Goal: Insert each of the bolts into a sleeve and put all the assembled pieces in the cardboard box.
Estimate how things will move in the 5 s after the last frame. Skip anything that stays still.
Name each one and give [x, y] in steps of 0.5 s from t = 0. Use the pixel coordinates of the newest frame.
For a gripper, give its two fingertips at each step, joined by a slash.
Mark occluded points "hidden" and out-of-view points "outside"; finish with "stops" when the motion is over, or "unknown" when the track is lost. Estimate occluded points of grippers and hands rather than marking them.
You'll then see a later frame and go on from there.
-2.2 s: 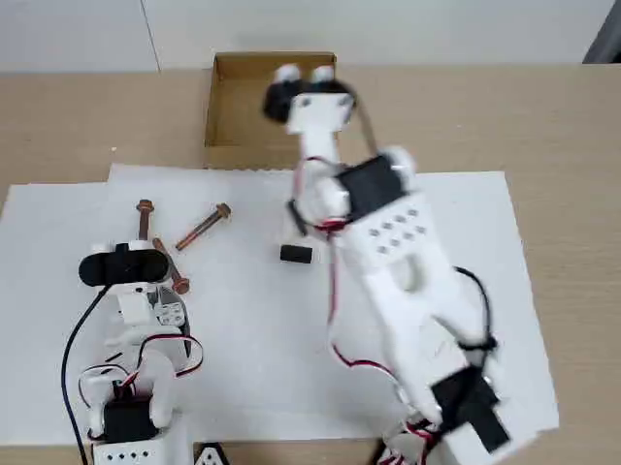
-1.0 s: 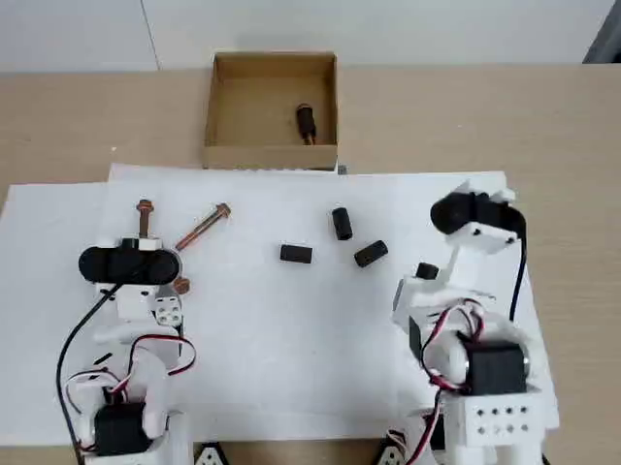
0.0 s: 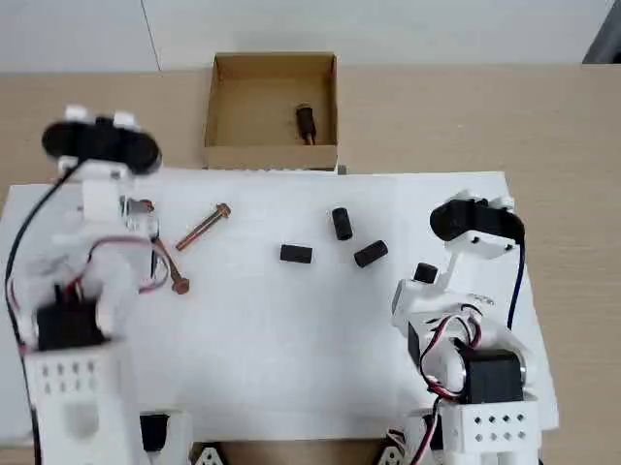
rusty flange bolt: [204, 227] [204, 227] [204, 227] [204, 227] [205, 228] [222, 233] [232, 237] [233, 237] [234, 236] [234, 236] [231, 229]
black cylindrical sleeve: [424, 277] [423, 281] [419, 283] [413, 283] [407, 284] stops
left gripper: [125, 201]/[138, 204] [163, 211]/[181, 221] [182, 215]/[203, 227] [189, 215]/[212, 225] [196, 215]/[220, 224] [211, 215]/[234, 223] [219, 215]/[241, 223] [222, 217]/[246, 224] [222, 219]/[248, 226] [223, 222]/[247, 231] [222, 219]/[240, 227]
right gripper: [413, 280]/[433, 285] [412, 284]/[431, 288] [408, 286]/[427, 290] [402, 287]/[422, 290] [396, 288]/[416, 291] stops

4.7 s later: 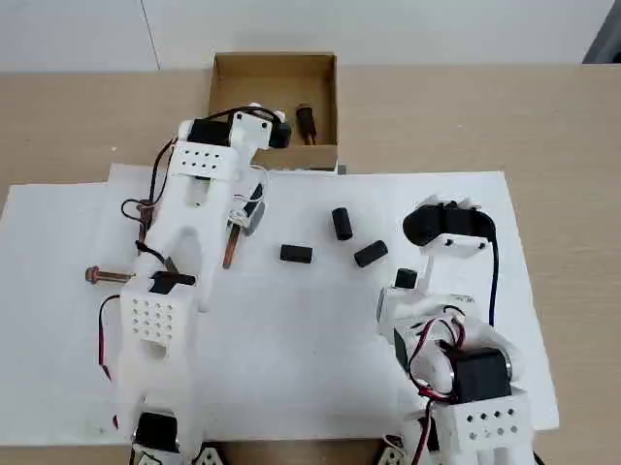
rusty flange bolt: [235, 236] [229, 224] [228, 197] [236, 151] [219, 114] [190, 167] hidden [190, 248] [215, 254] [248, 252] [256, 252]
black cylindrical sleeve: [406, 282] [406, 282] [406, 279] [407, 273] [417, 277] [418, 279] [418, 287] [403, 284] [371, 280] hidden hidden
left gripper: [224, 224]/[246, 233] [221, 216]/[236, 222] [222, 191]/[234, 195] [231, 141]/[244, 145] [213, 105]/[229, 109] [183, 169]/[201, 173] [172, 225]/[192, 229] [183, 236]/[202, 237] [204, 242]/[222, 240] [237, 244]/[252, 240] [245, 243]/[262, 239]
right gripper: [395, 286]/[415, 289] [395, 286]/[415, 289] [395, 284]/[416, 286] [394, 278]/[417, 280] [400, 266]/[427, 265] [401, 269]/[428, 268] [400, 279]/[429, 277] [386, 278]/[414, 274] [341, 276]/[365, 268] [308, 282]/[329, 270] [293, 299]/[311, 284]

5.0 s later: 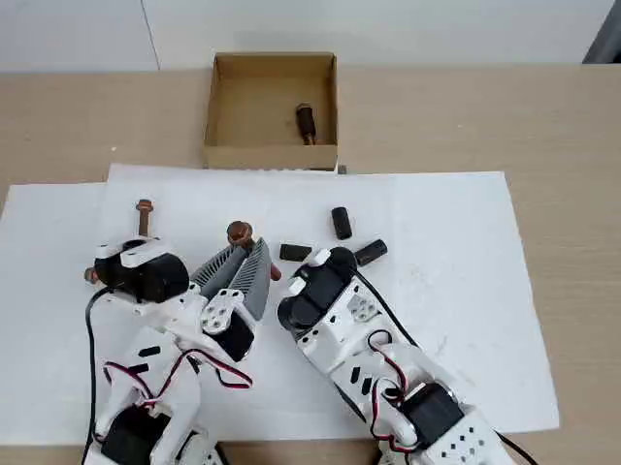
rusty flange bolt: [256, 252] [258, 255] [264, 258] [271, 272] [277, 280] [282, 284] [285, 288] hidden [340, 265] hidden hidden
left gripper: [245, 243]/[262, 239] [246, 246]/[263, 241] [252, 249]/[270, 244] [263, 266]/[279, 262] [268, 274]/[283, 269] [262, 268]/[284, 268] [254, 259]/[284, 265] [227, 247]/[255, 252] [177, 237]/[190, 237] [173, 254]/[185, 255] [181, 270]/[192, 272]
right gripper: [293, 299]/[311, 284] [284, 302]/[302, 286] [284, 302]/[302, 286] [282, 302]/[299, 286] [281, 302]/[298, 286] [281, 302]/[298, 286] [281, 302]/[299, 286] [293, 294]/[311, 279] [321, 274]/[342, 261] [356, 274]/[380, 266] [376, 270]/[401, 266]

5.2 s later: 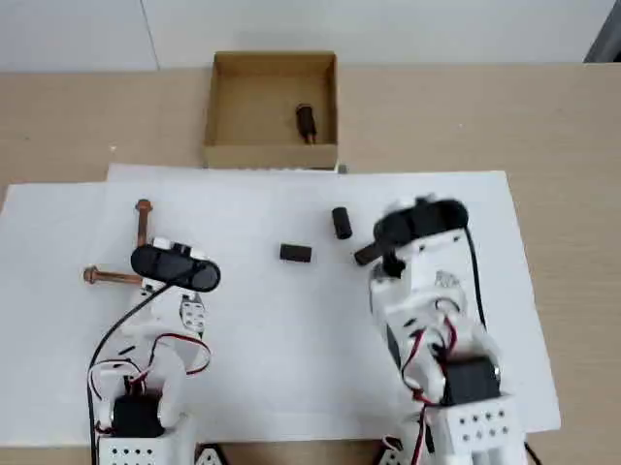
rusty flange bolt: hidden hidden [373, 181] [349, 125] [325, 98] hidden hidden hidden hidden [319, 124] [319, 124]
black cylindrical sleeve: [393, 264] [383, 220] [370, 173] [347, 116] [323, 89] hidden hidden hidden hidden [319, 119] [319, 119]
left gripper: [184, 274]/[195, 277] [184, 274]/[195, 277] [184, 274]/[195, 277] [184, 274]/[195, 277] [184, 274]/[195, 277] [184, 274]/[195, 277] [184, 274]/[195, 277] [184, 274]/[195, 277] [174, 274]/[185, 276] [167, 274]/[179, 276] [167, 274]/[179, 276]
right gripper: [379, 266]/[405, 263] [371, 225]/[394, 222] [361, 180]/[381, 176] [338, 124]/[358, 120] [312, 99]/[332, 94] [303, 108]/[325, 102] [301, 103]/[331, 95] [300, 115]/[329, 108] [295, 136]/[323, 126] [297, 184]/[319, 169] [301, 226]/[316, 204]

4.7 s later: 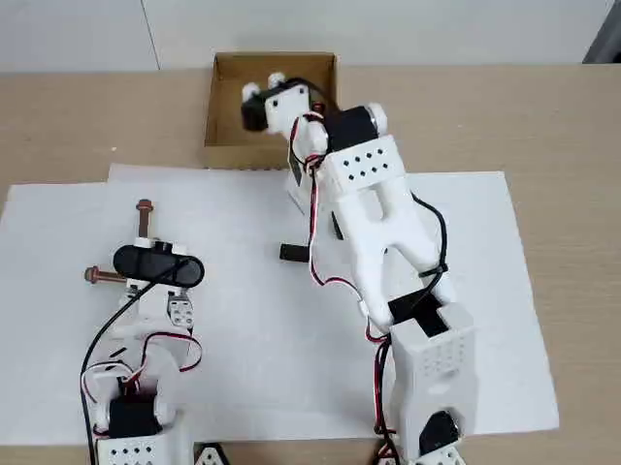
black cylindrical sleeve: [296, 254] [296, 254] [296, 254] [296, 254] hidden hidden [311, 230] hidden hidden hidden hidden
left gripper: [167, 274]/[179, 276] [167, 274]/[179, 276] [139, 274]/[150, 273] [140, 274]/[151, 273] [140, 274]/[151, 273] [140, 274]/[151, 273] [150, 273]/[162, 274] [150, 273]/[162, 274] [143, 253]/[158, 254] [135, 232]/[154, 234] [127, 211]/[149, 214]
right gripper: [302, 210]/[319, 192] [301, 236]/[313, 212] [300, 248]/[310, 223] [294, 263]/[301, 236] [296, 269]/[300, 241] [296, 263]/[300, 245] [307, 237]/[314, 221] [365, 190]/[382, 184] [389, 230]/[407, 226] [413, 270]/[431, 268] [438, 310]/[456, 310]

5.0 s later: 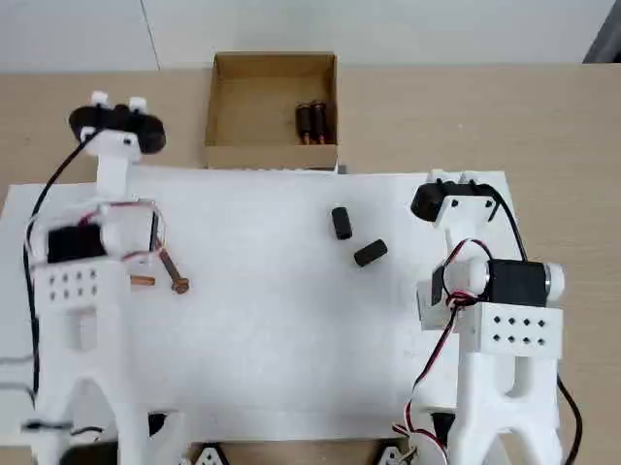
rusty flange bolt: [144, 230] [144, 230] [144, 230] [144, 230] [144, 230] [144, 230] [145, 225] [136, 205] [118, 167] [130, 202] [135, 236]
black cylindrical sleeve: hidden hidden hidden hidden hidden hidden hidden hidden [456, 286] [460, 305] hidden
left gripper: [127, 211]/[149, 214] [129, 212]/[152, 213] [131, 215]/[155, 216] [132, 220]/[155, 222] [134, 225]/[156, 229] [133, 225]/[155, 227] [139, 225]/[151, 226] [130, 208]/[143, 209] [112, 166]/[126, 167] [123, 197]/[140, 199] [129, 223]/[147, 224]
right gripper: [438, 310]/[456, 310] [438, 310]/[456, 310] [437, 310]/[456, 310] [437, 310]/[455, 310] [436, 309]/[454, 309] [436, 309]/[454, 309] [436, 309]/[454, 309] [439, 305]/[457, 305] [443, 292]/[465, 291] [446, 297]/[471, 294] [439, 300]/[465, 295]

